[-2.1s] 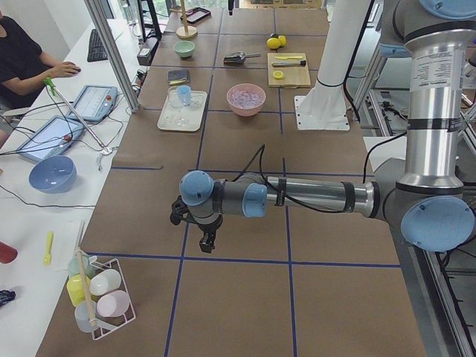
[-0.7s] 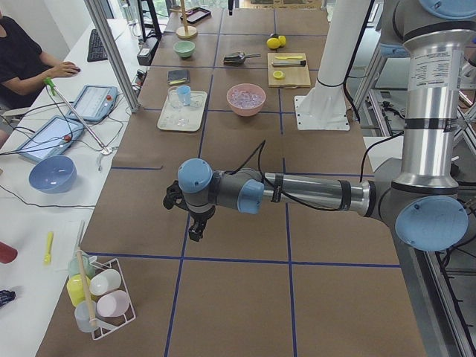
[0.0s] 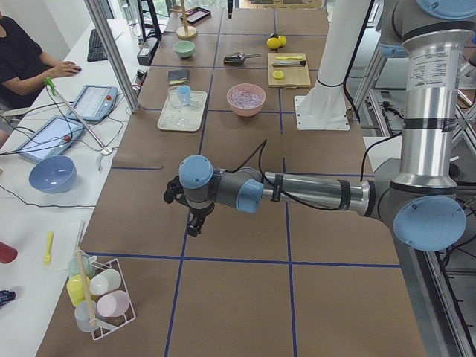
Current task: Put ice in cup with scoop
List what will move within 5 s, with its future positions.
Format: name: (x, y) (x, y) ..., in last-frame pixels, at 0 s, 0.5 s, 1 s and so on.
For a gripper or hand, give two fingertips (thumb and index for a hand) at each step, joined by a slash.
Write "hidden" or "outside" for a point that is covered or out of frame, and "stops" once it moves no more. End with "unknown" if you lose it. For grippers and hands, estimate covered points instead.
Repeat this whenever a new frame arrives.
person's hand: (74, 65)/(81, 68) (74, 65)/(81, 68) (74, 65)/(81, 68) (74, 65)/(81, 68) (75, 65)/(82, 68) (75, 65)/(82, 68) (69, 62)/(76, 65) (60, 58)/(66, 61) outside outside outside
robot's left gripper: (198, 231)/(211, 208) (198, 209)/(214, 192) (192, 182)/(211, 169) (203, 144)/(221, 136) (218, 126)/(236, 122) (227, 125)/(245, 122) (235, 128)/(252, 125) (239, 126)/(256, 123) (239, 124)/(256, 121) stops
robot's right gripper: (232, 19)/(231, 13) (233, 24)/(233, 18) (242, 35)/(243, 29) (250, 46)/(251, 40) (257, 55)/(258, 48) (256, 61)/(257, 53) (256, 62)/(258, 55) (256, 62)/(257, 57) (255, 60)/(255, 58) (255, 57)/(255, 55) (256, 53)/(254, 51)

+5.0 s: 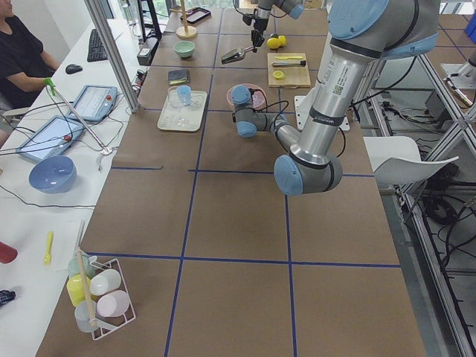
metal ice scoop: (237, 54) (237, 59) (240, 62) (245, 64) (249, 66) (253, 68) (254, 69) (254, 72) (254, 75) (254, 78) (254, 79)
robot's right gripper: (256, 53)/(255, 52) (255, 53)/(253, 52) (253, 52)/(250, 51) (259, 51)/(256, 49) (267, 50)/(263, 48) (269, 51)/(265, 49) (270, 52)/(266, 50) (269, 54)/(266, 52) (268, 57)/(264, 55) stops

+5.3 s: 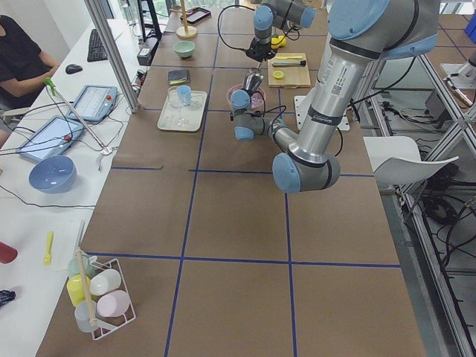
metal ice scoop: (254, 80) (253, 82) (253, 84) (252, 87) (252, 89) (250, 91) (250, 90) (250, 88) (251, 85) (250, 82) (242, 78)
robot's right gripper: (267, 61)/(264, 59) (267, 65)/(263, 64) (266, 69)/(263, 67) (267, 73)/(263, 72) (266, 76)/(263, 75) (265, 79)/(262, 77) (265, 79)/(262, 78) (265, 79)/(262, 78) (266, 79)/(262, 78) (266, 77)/(263, 76) (266, 74)/(263, 73)

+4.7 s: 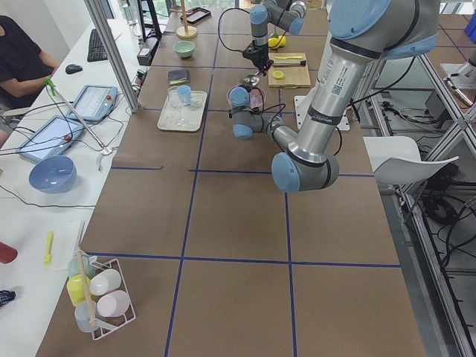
metal ice scoop: (250, 81) (237, 76) (224, 71) (210, 66) (202, 69) (194, 72) (194, 71) (195, 71) (195, 69) (197, 67) (202, 60)
robot's right gripper: (266, 76)/(263, 75) (263, 72)/(261, 71) (251, 64)/(249, 62) (234, 62)/(233, 60) (224, 63)/(223, 61) (219, 65)/(217, 63) (218, 60)/(216, 58) (218, 59)/(216, 56) (217, 57)/(214, 55) (216, 56)/(214, 54) (225, 51)/(223, 49)

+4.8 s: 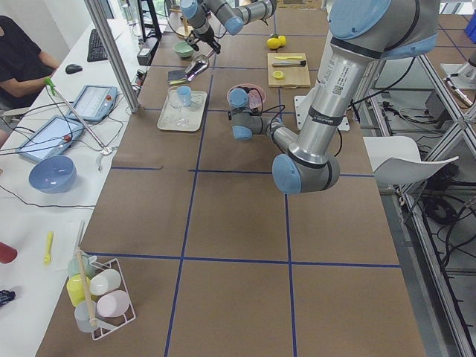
metal ice scoop: (199, 65) (210, 49) (219, 43) (225, 46) (231, 52) (234, 56) stops
robot's left gripper: (236, 118)/(253, 116) (232, 119)/(249, 117) (220, 134)/(238, 130) (209, 167)/(226, 159) (205, 192)/(221, 181) (204, 202)/(219, 190) (203, 202)/(219, 190) (202, 202)/(217, 190) (196, 210)/(211, 196) (189, 227)/(200, 207) (193, 229)/(199, 205)
robot's right gripper: (221, 54)/(219, 52) (234, 44)/(233, 42) (242, 44)/(241, 41) (248, 45)/(248, 42) (253, 54)/(253, 52) (255, 59)/(255, 57) (256, 60)/(256, 58) (256, 61)/(256, 59) (253, 61)/(254, 53) (241, 46)/(243, 38) (237, 33)/(238, 25)

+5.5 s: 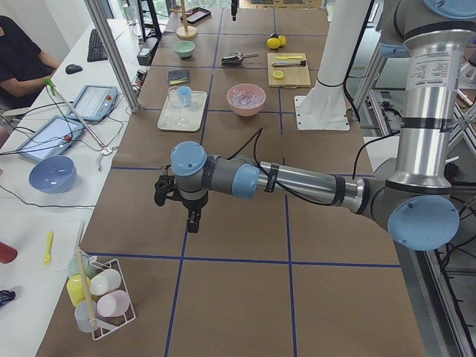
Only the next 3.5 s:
robot's left gripper: (196, 228)/(200, 203) (201, 237)/(205, 211) (195, 240)/(200, 215) (195, 245)/(199, 220) (197, 245)/(199, 220) (200, 246)/(203, 220) (209, 256)/(214, 229) (211, 257)/(216, 230)

